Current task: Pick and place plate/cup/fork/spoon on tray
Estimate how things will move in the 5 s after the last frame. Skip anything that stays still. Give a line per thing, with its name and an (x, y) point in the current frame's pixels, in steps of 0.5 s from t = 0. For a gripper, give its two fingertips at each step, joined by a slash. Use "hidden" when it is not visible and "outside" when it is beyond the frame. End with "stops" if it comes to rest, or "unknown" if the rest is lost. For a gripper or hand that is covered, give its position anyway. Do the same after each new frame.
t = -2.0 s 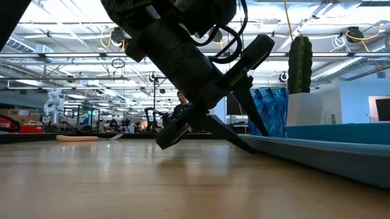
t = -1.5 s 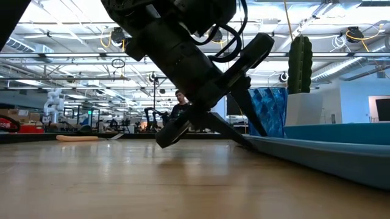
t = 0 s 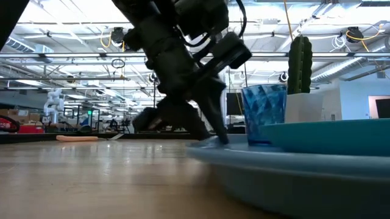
light blue tray: (302, 172) (248, 170) (236, 170) (221, 169) (189, 165) (190, 156) (193, 152) (195, 147) (195, 149) stops
teal plate: (335, 137) (309, 136) (290, 137) (257, 137) (201, 135) (176, 133) (162, 131) (171, 129) (173, 131) stops
blue faceted cup: (264, 115) (248, 115) (246, 115) (246, 115) (243, 115) (239, 115) (242, 113) (255, 106) (256, 111) (256, 115) (256, 115)
robot's left gripper: (206, 156)/(214, 151) (165, 144)/(171, 142) (164, 141)/(168, 139) (160, 138)/(162, 137) (150, 137)/(150, 136) (151, 136)/(151, 136) (161, 129)/(159, 130) (172, 122)/(171, 122) (174, 121)/(174, 122) (173, 121)/(173, 122) (169, 100)/(171, 99)

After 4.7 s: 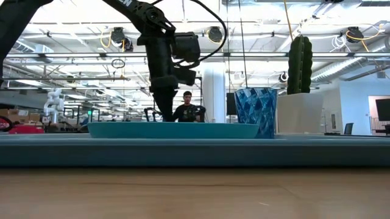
robot's left gripper: (170, 121)/(170, 121) (171, 77)/(174, 74) outside outside outside (139, 20)/(142, 10) (117, 47)/(119, 39) (92, 76)/(93, 69) (96, 100)/(97, 94) (94, 115)/(88, 114) (92, 129)/(82, 127)
robot's right gripper: outside outside outside outside outside outside/(254, 3) (262, 26)/(268, 33) (257, 27)/(263, 35) (256, 26)/(262, 34) (259, 23)/(263, 31) (255, 16)/(260, 26)

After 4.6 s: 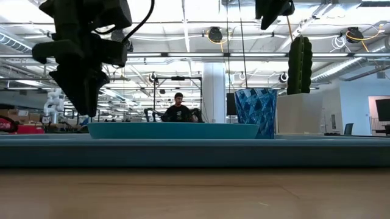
teal plate: (173, 132) (173, 132) (193, 132) (200, 132) stops
robot's left gripper: (94, 117)/(86, 115) (86, 138)/(74, 137) (117, 128)/(110, 127) (107, 129)/(98, 129) (112, 128)/(106, 128) (107, 129)/(100, 129) (106, 129)/(99, 129) (105, 129)/(98, 129) (103, 130)/(96, 129) (103, 129)/(97, 129) (114, 128)/(108, 129)
robot's right gripper: (259, 21)/(264, 30) (252, 15)/(257, 25) (252, 9)/(257, 20) (252, 9)/(257, 20) (258, 52)/(265, 58) (245, 72)/(254, 78) (247, 84)/(257, 89) (251, 92)/(261, 96) (252, 94)/(261, 98) (252, 94)/(262, 97) (249, 57)/(259, 64)

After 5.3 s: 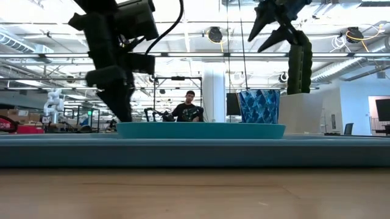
teal plate: (200, 132) (200, 132) (207, 132) (207, 132) (208, 132) (211, 132) stops
robot's left gripper: (131, 124)/(128, 126) (131, 138)/(127, 140) (130, 139)/(123, 139) (120, 136)/(111, 140) (147, 129)/(140, 133) (141, 132)/(130, 134) (115, 122)/(108, 125) (30, 95)/(26, 92) outside outside outside
robot's right gripper: (250, 40)/(258, 49) (250, 36)/(258, 45) (250, 36)/(259, 46) (250, 36)/(258, 46) (251, 37)/(259, 46) (251, 37)/(259, 46) (251, 37)/(259, 46) (251, 37)/(259, 46) (253, 32)/(259, 43) (254, 29)/(260, 40) (255, 25)/(261, 37)

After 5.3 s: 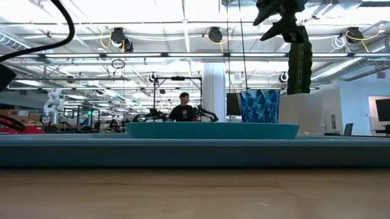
spoon with teal handle: hidden hidden hidden hidden (48, 80) (69, 91) (98, 107) (99, 108) (91, 119) (100, 126) (102, 132)
robot's left gripper: outside outside outside outside (16, 91)/(16, 91) (99, 96)/(100, 96) (114, 108)/(115, 108) (108, 110)/(109, 110) (109, 125)/(110, 125) (110, 128)/(111, 128) (116, 135)/(118, 135)
robot's right gripper: (255, 25)/(262, 37) (255, 25)/(261, 38) (255, 25)/(261, 38) (255, 24)/(260, 37) (261, 5)/(264, 20) (267, 0)/(270, 15) outside/(269, 4) outside stops

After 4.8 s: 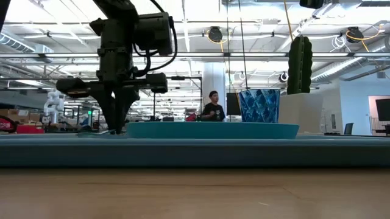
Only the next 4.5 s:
spoon with teal handle: (104, 132) (98, 132) (98, 134) (100, 137) (105, 138) (110, 138) stops
robot's left gripper: (114, 134)/(116, 134) (115, 135)/(118, 135) (107, 135)/(110, 135) (102, 136)/(117, 135) (104, 136)/(122, 134) (107, 120)/(122, 119) (78, 100)/(87, 101) (86, 107)/(93, 107) (87, 125)/(93, 126) (95, 128)/(101, 129)
robot's right gripper: outside outside outside outside outside outside outside outside/(270, 2) outside/(268, 6) outside/(269, 6)

